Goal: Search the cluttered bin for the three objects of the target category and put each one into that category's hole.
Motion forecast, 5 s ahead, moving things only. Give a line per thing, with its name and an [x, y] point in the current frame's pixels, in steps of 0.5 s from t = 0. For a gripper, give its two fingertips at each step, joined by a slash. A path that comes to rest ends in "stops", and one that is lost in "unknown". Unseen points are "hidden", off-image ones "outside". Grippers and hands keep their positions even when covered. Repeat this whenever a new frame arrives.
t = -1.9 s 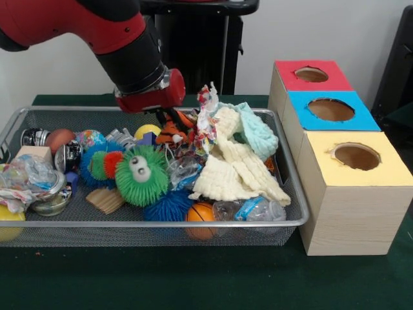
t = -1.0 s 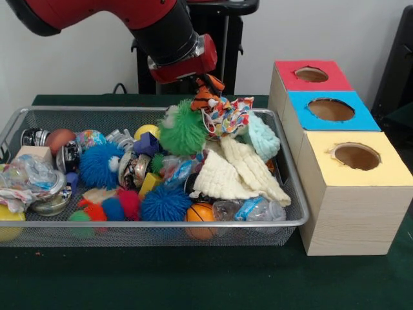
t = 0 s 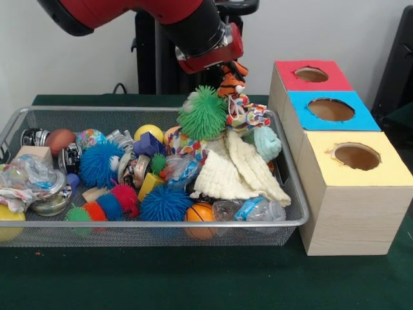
orange striped plush toy: [232, 80] [249, 72] [270, 70] [291, 73] [299, 78] [298, 78] [298, 78] [300, 77] [309, 76] stops
green spiky ball with eyes: [203, 114] [224, 106] [239, 98] [250, 91] [255, 88] [259, 91] [259, 91] [259, 91] hidden [236, 97] [236, 97]
polka-dot plastic wrapper: [247, 114] [264, 108] [272, 109] [273, 111] [272, 110] [270, 108] [269, 108] [268, 107] [265, 106] stops
mint green cloth: [260, 137] [261, 135] [261, 132] [261, 131] [260, 130] stops
polka-dot plastic wrapper: [191, 143] [195, 140] [197, 137] stops
gripper: [234, 87]/[233, 87] [248, 77]/[248, 77] [270, 76]/[270, 76] [292, 79]/[292, 79] [300, 84]/[299, 84] [297, 86]/[297, 86] [298, 85]/[298, 86] [301, 83]/[297, 85] [318, 78]/[297, 85] stops

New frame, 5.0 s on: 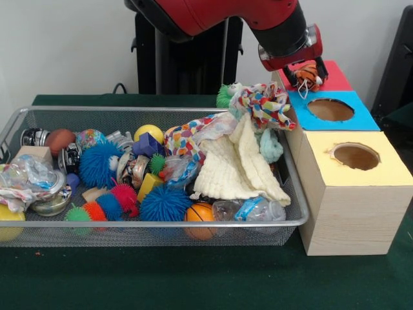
orange striped plush toy: [308, 76] [308, 76] [305, 72] [305, 70] [306, 68] [309, 67] stops
gripper: [317, 78]/[297, 84] [312, 76]/[298, 81] [301, 74]/[299, 74] [300, 73]/[298, 73] [303, 68]/[302, 69] [308, 66]/[302, 68] [315, 65]/[295, 69] [310, 66]/[290, 70] [307, 63]/[286, 67] [304, 54]/[283, 57] [313, 49]/[292, 51]

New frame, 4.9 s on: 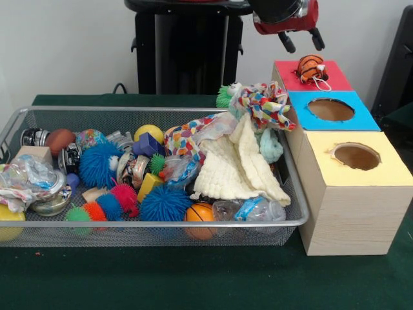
polka-dot plastic wrapper: [265, 106] [265, 106] [265, 106] [265, 106] [265, 106] [265, 106] [265, 106] [265, 109] [265, 111] [270, 112] [271, 116]
gripper: [313, 49]/[292, 51] [295, 55]/[274, 57] [273, 63]/[251, 64] [266, 70]/[244, 71] [252, 79]/[230, 80] [245, 90]/[222, 91] [245, 96]/[223, 97] [249, 102]/[227, 104] [257, 108]/[235, 109] [269, 112]/[248, 114] [266, 126]/[266, 126]

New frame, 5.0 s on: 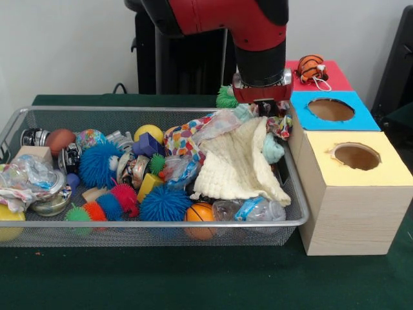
polka-dot plastic wrapper: [271, 116] [254, 115] [229, 114] [204, 118] [183, 126] [132, 129] [84, 148] [74, 179] [72, 185] stops
mint green cloth: [261, 133] [257, 135] [250, 136] [244, 134] [239, 132] stops
cream cloth: [240, 164] [239, 165] [237, 168] [235, 171] [235, 172] [233, 167] stops
polka-dot plastic wrapper: [200, 134] [196, 135] [189, 137] [185, 138] [184, 138] [183, 133] stops
gripper: [266, 126]/[266, 126] [251, 124]/[251, 124] [220, 123]/[220, 123] [193, 126]/[193, 126] [171, 128]/[171, 128] [110, 120]/[110, 120] [79, 126]/[57, 120] [85, 134]/[59, 128] [117, 135]/[91, 130] [153, 124]/[129, 121] [188, 119]/[164, 117]

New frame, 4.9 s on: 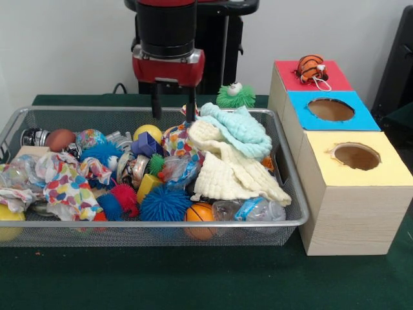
gripper: [182, 120]/[158, 118] [220, 110]/[195, 109] [257, 101]/[231, 101] [280, 105]/[255, 105] [267, 119]/[244, 119] [239, 128]/[217, 127] [221, 139]/[200, 137] [225, 147]/[204, 146] [215, 144]/[193, 143] [206, 145]/[206, 145] [206, 146]/[206, 146]

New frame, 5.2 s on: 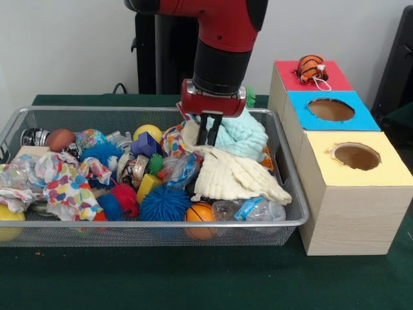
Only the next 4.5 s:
mint green cloth: [234, 133] [213, 130] [188, 128] [176, 126] [163, 126] [143, 128] [118, 133] [100, 141] [99, 147] [99, 147]
cream cloth: [233, 168] [226, 169] [217, 170] [216, 169] [215, 168] [213, 163] [209, 158] [203, 155] stops
polka-dot plastic wrapper: [179, 134] [166, 133] [152, 131] hidden hidden hidden hidden [138, 147] stops
gripper: [203, 145]/[203, 145] [165, 142]/[165, 142] [131, 136]/[131, 136] [117, 136]/[117, 136] [101, 135]/[101, 135] [79, 135]/[79, 135] [47, 133]/[47, 133] [22, 134]/[22, 134] [35, 135]/[8, 133] [46, 137]/[18, 136]

